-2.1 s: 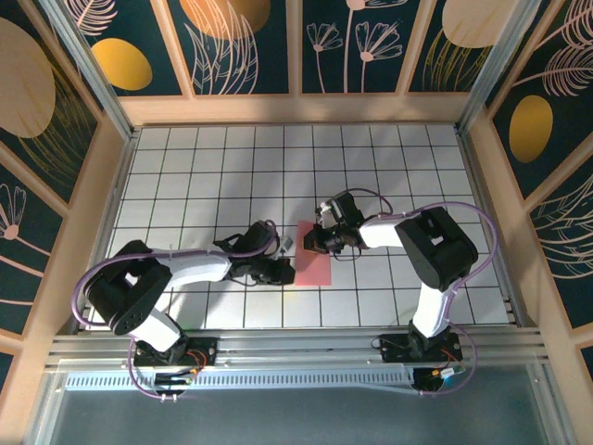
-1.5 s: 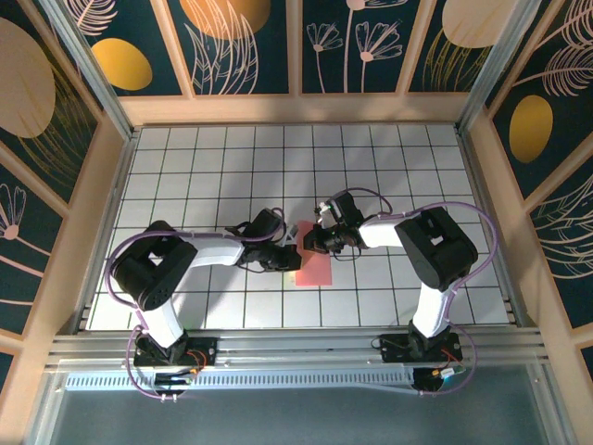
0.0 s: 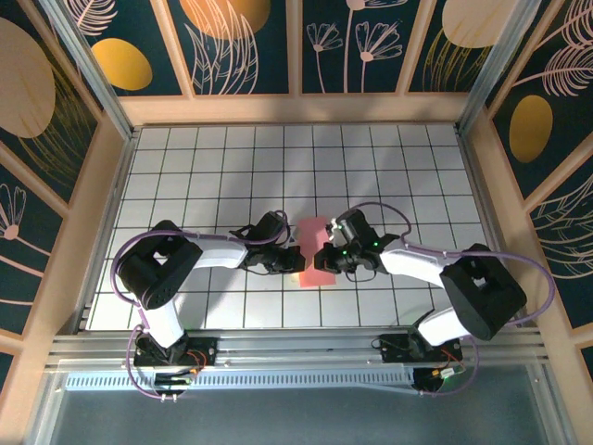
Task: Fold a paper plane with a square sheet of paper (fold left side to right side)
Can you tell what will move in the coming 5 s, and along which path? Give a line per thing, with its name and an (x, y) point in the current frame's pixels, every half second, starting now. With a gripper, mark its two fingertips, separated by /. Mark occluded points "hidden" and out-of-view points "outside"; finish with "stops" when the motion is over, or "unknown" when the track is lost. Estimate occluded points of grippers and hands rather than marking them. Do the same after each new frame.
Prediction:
robot's left gripper: (304, 270)/(304, 269) (305, 269)/(305, 269) (307, 257)/(307, 257) (307, 257)/(307, 257) (307, 257)/(307, 257) (309, 250)/(309, 250) (304, 231)/(304, 231) (301, 220)/(301, 220) (303, 224)/(303, 224) (311, 226)/(311, 226) (309, 226)/(309, 226)

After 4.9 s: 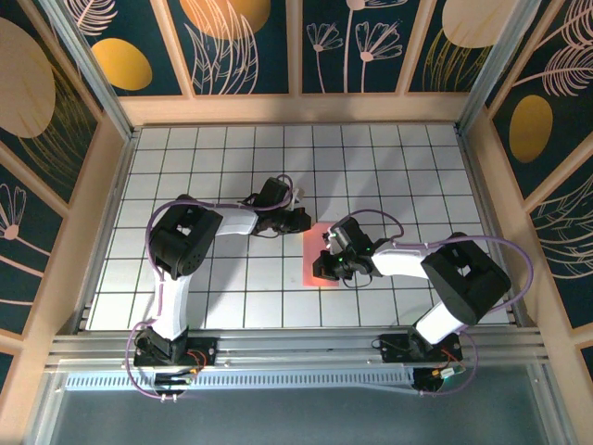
robot's left gripper: (310, 226)/(310, 226) (300, 212)/(300, 212) (305, 235)/(305, 235) (309, 251)/(309, 251) stops
robot's right gripper: (314, 275)/(314, 275) (314, 275)/(314, 275) (314, 275)/(314, 275) (314, 275)/(314, 275) (313, 274)/(313, 274) (330, 249)/(337, 252) (337, 279)/(346, 283) (331, 284)/(340, 288) (330, 283)/(338, 287) (327, 277)/(335, 281) (325, 265)/(332, 270)

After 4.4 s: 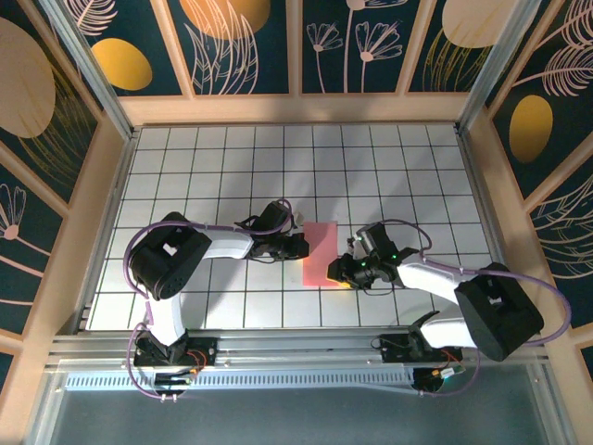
robot's left gripper: (307, 254)/(307, 254) (307, 254)/(307, 254) (308, 254)/(308, 254) (306, 252)/(308, 252) (310, 246)/(319, 249) (329, 273)/(343, 287) (327, 269)/(342, 284) (332, 272)/(335, 275) (333, 274)/(333, 274) (331, 267)/(331, 267) (328, 265)/(328, 265)
robot's right gripper: (327, 278)/(336, 282) (325, 269)/(332, 274) (326, 253)/(332, 256) (330, 257)/(330, 257) (330, 255)/(331, 255) (331, 255)/(332, 255) (331, 256)/(331, 256) (331, 256)/(331, 256) (332, 250)/(334, 251) (345, 228)/(351, 232) (349, 253)/(349, 253)

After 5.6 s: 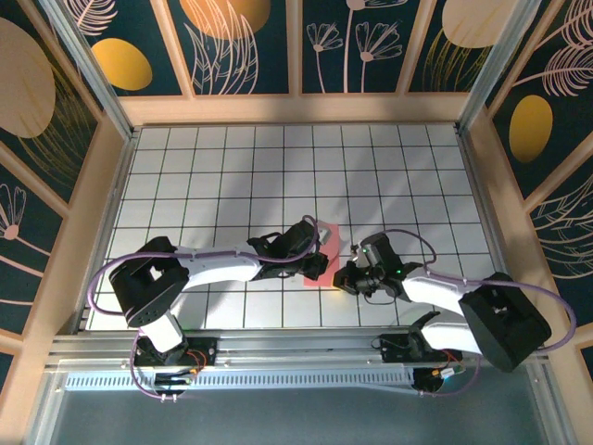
robot's left gripper: (324, 264)/(324, 265) (320, 264)/(320, 264) (312, 259)/(312, 259) stops

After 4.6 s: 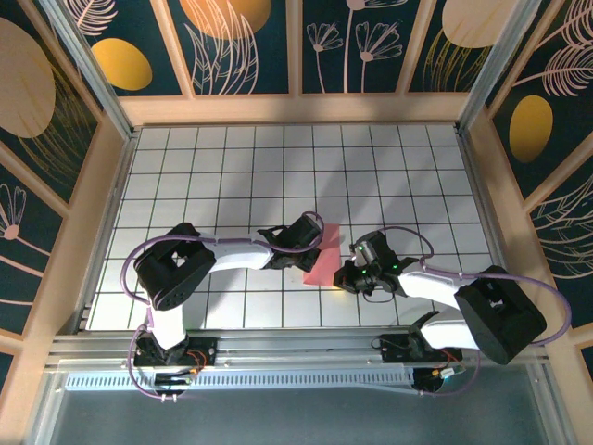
robot's right gripper: (334, 285)/(334, 285) (334, 277)/(334, 277) (334, 276)/(334, 277) (337, 281)/(337, 281) (339, 278)/(339, 279) (339, 278)/(339, 279) (339, 278)/(339, 279) (339, 279)/(339, 279) (339, 279)/(339, 279) (339, 279)/(339, 279) (336, 268)/(337, 268)

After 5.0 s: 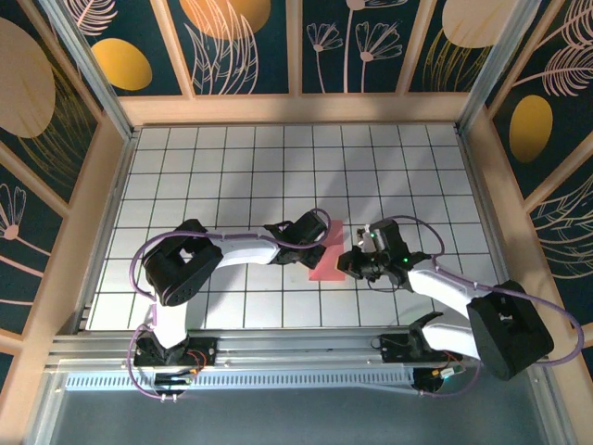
robot's left gripper: (314, 253)/(314, 253) (314, 253)/(314, 253) (315, 253)/(315, 253) (315, 253)/(315, 253) (315, 253)/(315, 253) (313, 239)/(318, 242) (314, 249)/(316, 250) (322, 271)/(322, 271) (323, 270)/(323, 270) (322, 269)/(322, 269) (318, 274)/(318, 274)
robot's right gripper: (336, 267)/(336, 267) (328, 257)/(328, 257) (325, 256)/(325, 256) (327, 258)/(327, 258) stops

